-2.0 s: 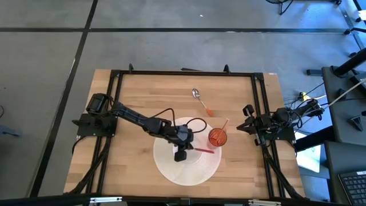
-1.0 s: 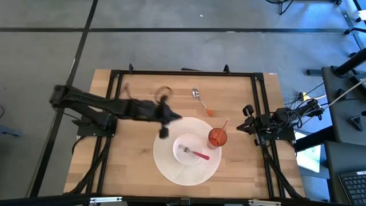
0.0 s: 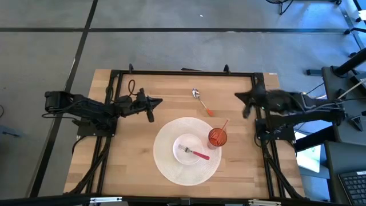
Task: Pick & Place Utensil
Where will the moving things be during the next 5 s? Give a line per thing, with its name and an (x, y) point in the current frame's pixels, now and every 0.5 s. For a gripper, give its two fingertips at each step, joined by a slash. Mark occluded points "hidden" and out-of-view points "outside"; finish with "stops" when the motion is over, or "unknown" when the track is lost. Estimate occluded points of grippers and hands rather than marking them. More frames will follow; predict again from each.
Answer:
spoon with orange handle: (202, 102) (202, 102) (202, 102) (202, 102) (202, 102) (202, 101) (201, 101) (197, 103) (193, 105) (190, 107) (190, 107)
robot's right gripper: (233, 94)/(233, 94) (206, 73)/(206, 73) (192, 90)/(193, 89) (194, 100)/(196, 98) (197, 102)/(200, 99) (198, 103)/(202, 101) (199, 102)/(200, 101) (192, 96)/(192, 96) (187, 96)/(187, 96) (188, 103)/(189, 99) (186, 104)/(186, 99)

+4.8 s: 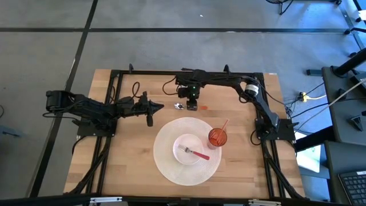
spoon with orange handle: (190, 107) (190, 107) (190, 107) (190, 106) (188, 99) (188, 115) (193, 125) (192, 130) (189, 136) (189, 140) (189, 140)
pink straw: (221, 131) (221, 131) (221, 131) (221, 131) (221, 131) (221, 131) (223, 129) (225, 133) (225, 134) (224, 137) (224, 138)
robot's right gripper: (189, 106)/(189, 101) (185, 104)/(186, 99) (186, 109)/(186, 104) (187, 106)/(187, 105) (186, 100)/(186, 100) (185, 116)/(185, 116) (190, 130)/(190, 130) (189, 134)/(189, 134) (187, 136)/(185, 136) (179, 137)/(176, 136) (182, 101)/(182, 101)

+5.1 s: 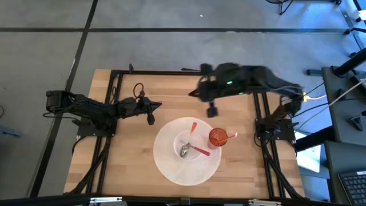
pink straw: (224, 138) (221, 139) (218, 141) stops
robot's left gripper: (162, 104)/(162, 104) (164, 108)/(164, 108) (164, 106)/(164, 106) (146, 101)/(146, 102) (142, 104)/(142, 104) (144, 107)/(144, 107) stops
robot's right gripper: (191, 94)/(190, 94) (205, 95)/(205, 94) (218, 103)/(218, 103) (231, 105)/(230, 105) (230, 107)/(230, 107) (233, 107)/(233, 107) (232, 110)/(232, 110) (230, 116)/(230, 116) (229, 111)/(229, 111) stops

